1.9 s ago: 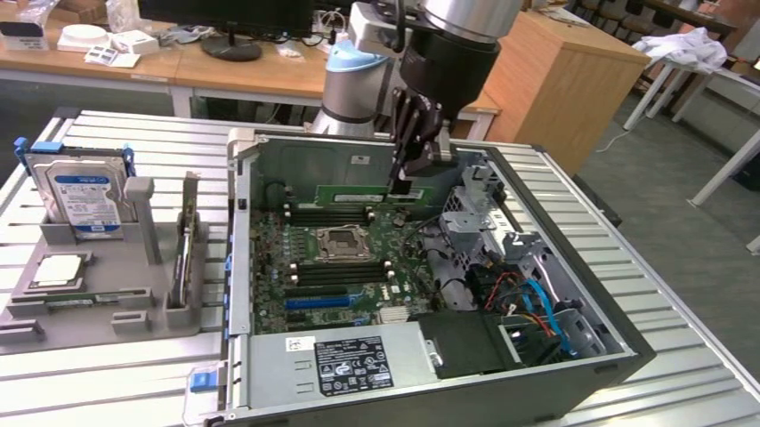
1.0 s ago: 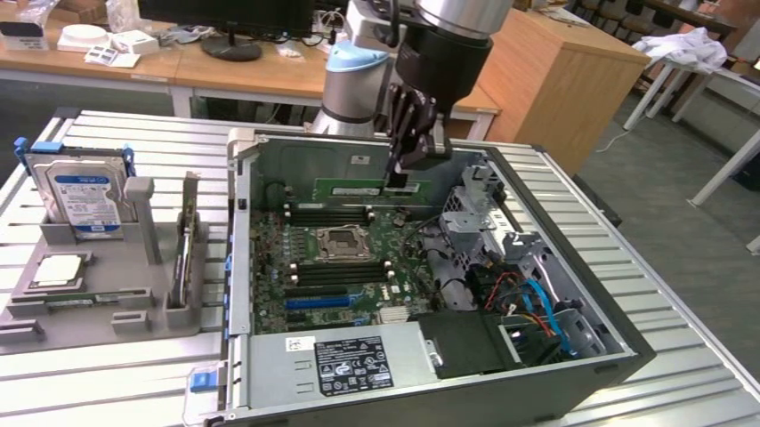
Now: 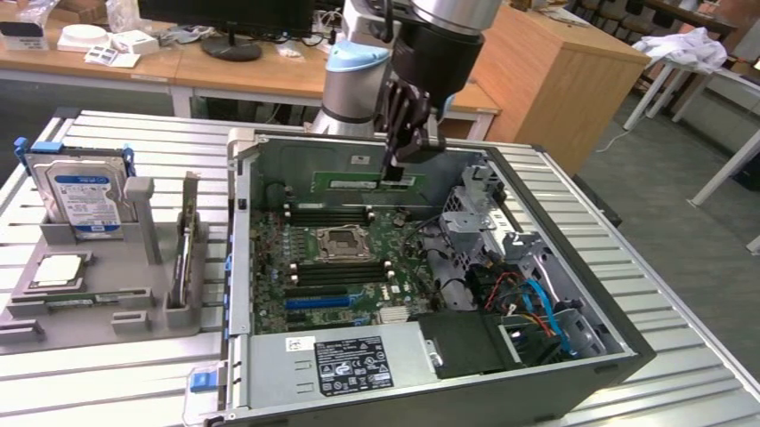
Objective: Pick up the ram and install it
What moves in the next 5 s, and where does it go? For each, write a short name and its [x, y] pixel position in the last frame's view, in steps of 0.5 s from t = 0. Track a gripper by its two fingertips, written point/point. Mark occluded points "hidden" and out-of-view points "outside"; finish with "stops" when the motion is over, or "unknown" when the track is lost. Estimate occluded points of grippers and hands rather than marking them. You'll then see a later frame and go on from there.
green RAM stick: [368, 183] [367, 180] [366, 177] [365, 174] [363, 173] [362, 172] [361, 176] [361, 181] [360, 185] [359, 189] [357, 193]
gripper: [388, 176]/[388, 177] [386, 173]/[387, 174] [385, 171]/[385, 172] [384, 169]/[384, 170] [383, 167]/[383, 168] [382, 167]/[382, 167] [382, 168]/[382, 169] [380, 174]/[380, 175] [379, 179]/[379, 180] [377, 185]/[378, 185] [376, 189]/[376, 190]

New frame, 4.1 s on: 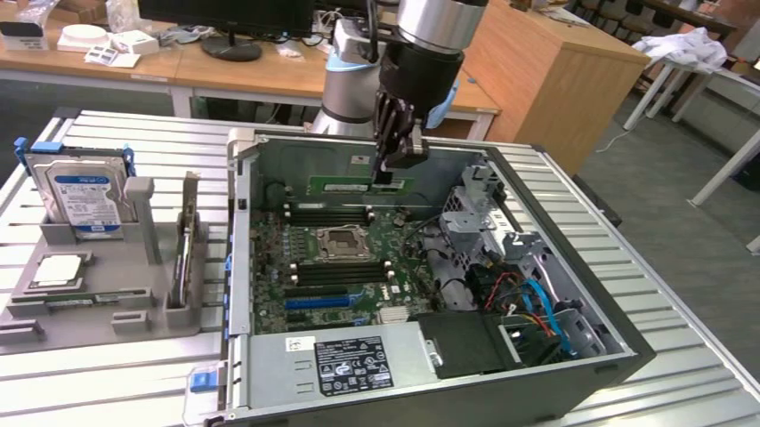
green RAM stick: [360, 186] [358, 190] [357, 194] [356, 198] [354, 202] [354, 205] [353, 206] stops
gripper: [378, 180]/[379, 181] [377, 185]/[377, 186] [376, 190]/[376, 191] [375, 194]/[375, 195] [374, 198]/[374, 199] [373, 200]/[373, 201] [373, 201]/[373, 202] stops

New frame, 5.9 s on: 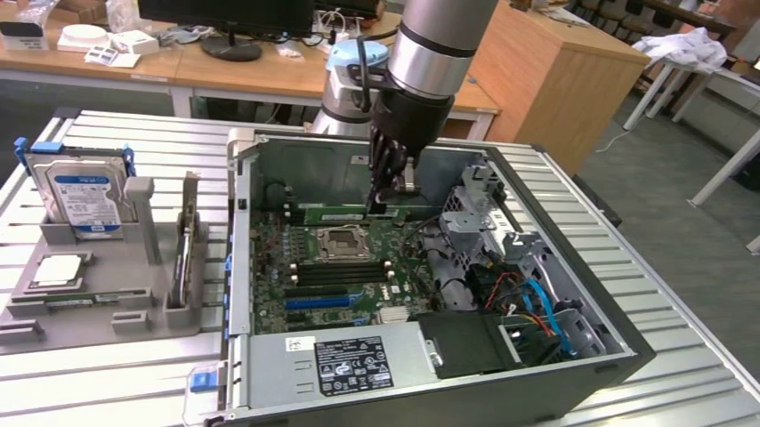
green RAM stick: [355, 215] [355, 216] [355, 219] [354, 222] [353, 226] [353, 231] [352, 234] [351, 237] [350, 240] stops
gripper: [373, 210]/[374, 211] [373, 211]/[374, 212] [373, 213]/[373, 215] [372, 217]/[372, 218] [370, 221]/[371, 222] [369, 226]/[369, 227] [368, 230]/[368, 231] [367, 233]/[367, 234] [366, 236]/[366, 237] stops

